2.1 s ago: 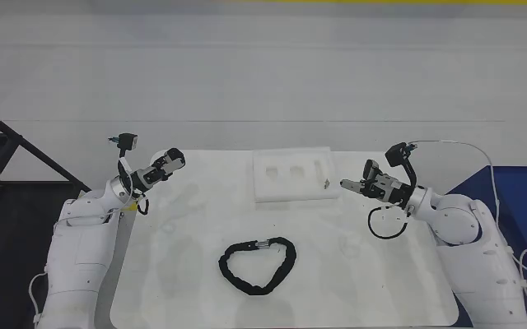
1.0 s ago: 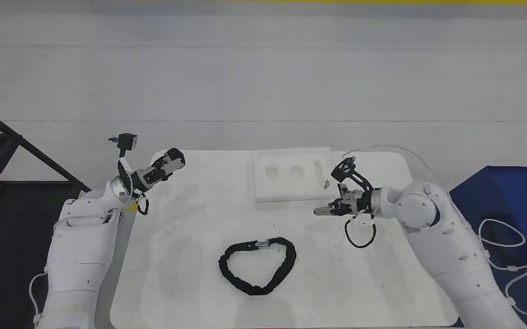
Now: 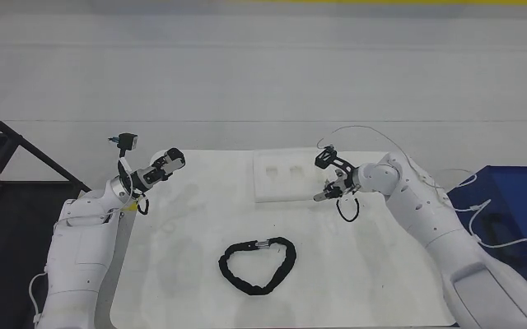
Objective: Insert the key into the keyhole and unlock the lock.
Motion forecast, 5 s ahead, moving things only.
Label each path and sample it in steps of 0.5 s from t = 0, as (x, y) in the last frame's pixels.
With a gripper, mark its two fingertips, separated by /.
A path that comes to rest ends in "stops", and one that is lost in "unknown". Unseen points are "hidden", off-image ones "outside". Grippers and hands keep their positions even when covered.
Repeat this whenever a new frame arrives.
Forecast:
small metal key: (327, 184) (327, 184) (327, 184) (327, 184) (327, 184) (327, 185) (327, 180) (325, 163) (319, 143) (328, 133) (344, 130)
robot's right gripper: (314, 201)/(337, 178) (312, 197)/(335, 175) (316, 192)/(329, 180) (320, 187)/(328, 180) (323, 187)/(326, 185) (325, 186)/(326, 185) (326, 178)/(327, 178) (324, 163)/(324, 163) (317, 141)/(317, 141) (326, 133)/(326, 133) (345, 129)/(346, 129)

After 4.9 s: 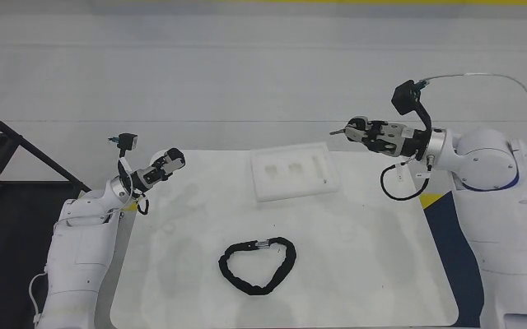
robot's left gripper: (182, 155)/(182, 161) (182, 155)/(182, 162) (183, 154)/(182, 161) (197, 168)/(200, 193) (234, 197)/(239, 238) (251, 206)/(257, 257) (250, 222)/(243, 272) (254, 217)/(252, 264) (254, 217)/(252, 264) (260, 223)/(257, 270) (261, 225)/(259, 267)

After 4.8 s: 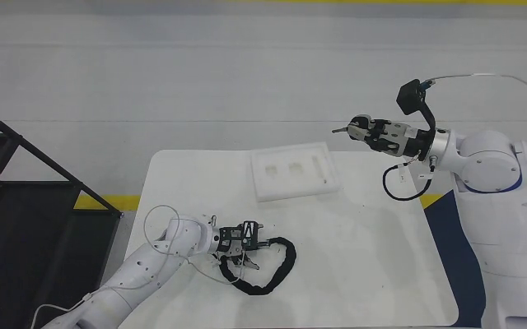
small metal key: (346, 129) (346, 129) (346, 129) (346, 129) (345, 134) (344, 139) (343, 144) (342, 155) (341, 161) (343, 170) (345, 184)
black chain lock: (258, 265) (258, 265) (258, 265) (258, 264) (264, 245) (272, 222) (280, 198) (292, 193) (300, 192) (304, 194) (311, 199)
robot's left gripper: (261, 223)/(258, 270) (262, 229)/(260, 261) (263, 236)/(262, 256) (263, 242)/(263, 244) (267, 213)/(267, 216) (275, 188)/(276, 192) (284, 167)/(285, 171) (310, 166)/(310, 169) (310, 166)/(310, 169) (309, 166)/(310, 169) (319, 178)/(320, 181)
robot's right gripper: (346, 129)/(346, 128) (346, 129)/(346, 128) (346, 129)/(346, 128) (346, 129)/(346, 128) (346, 129)/(346, 128) (340, 132)/(340, 131) (342, 140)/(342, 139) (342, 160)/(342, 159) (342, 159)/(342, 159) (339, 169)/(339, 169) (348, 186)/(349, 185)

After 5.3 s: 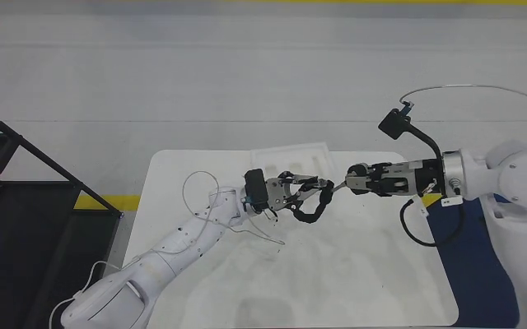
small metal key: (344, 184) (341, 182) (339, 180) (336, 178) (336, 183) (337, 185) (338, 183) (337, 183) (335, 182) stops
robot's right gripper: (344, 183)/(344, 183) (342, 170)/(343, 169) (342, 170)/(343, 169) (334, 177)/(335, 176) (339, 178)/(340, 178) (336, 184)/(337, 183) (337, 182)/(338, 181) (336, 181)/(337, 180) (335, 179)/(336, 179) (333, 178)/(334, 177) (331, 176)/(332, 176)

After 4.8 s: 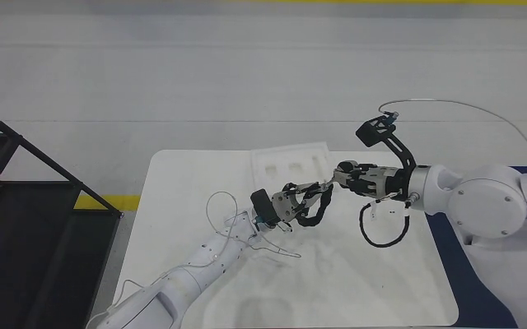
small metal key: (333, 179) (333, 179) (337, 172) (340, 171) (339, 177) (332, 185) (331, 188) stops
black chain lock: (314, 204) (314, 206) (314, 208) (315, 208) (317, 215) stops
robot's left gripper: (320, 185)/(322, 188) (320, 185)/(322, 188) (317, 186)/(319, 189) (319, 187)/(321, 190) (322, 196)/(324, 199) stops
robot's right gripper: (333, 176)/(334, 175) (331, 175)/(332, 175) (334, 168)/(335, 168) (339, 167)/(340, 167) (336, 172)/(337, 172) (328, 182)/(329, 182) stops

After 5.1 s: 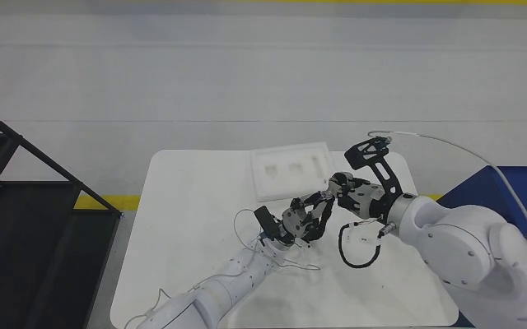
small metal key: (330, 189) (331, 188) (331, 188) (333, 183) (334, 178) (337, 178) (339, 181) (341, 184) (338, 182) (334, 180) (335, 185)
robot's left gripper: (322, 194)/(324, 197) (323, 193)/(325, 196) (324, 192)/(325, 195) (322, 186)/(324, 188) (324, 179)/(326, 182) (322, 189)/(323, 192) (330, 197)/(331, 200) (328, 192)/(329, 195) (325, 189)/(326, 192) (328, 187)/(329, 190) (328, 193)/(328, 196)
robot's right gripper: (328, 184)/(329, 184) (326, 187)/(327, 186) (326, 189)/(328, 188) (311, 199)/(350, 166) (338, 218)/(355, 160) (341, 223)/(356, 168) (333, 226)/(348, 169) (334, 228)/(347, 169) (331, 236)/(338, 175) (330, 241)/(335, 181) (350, 221)/(350, 159)

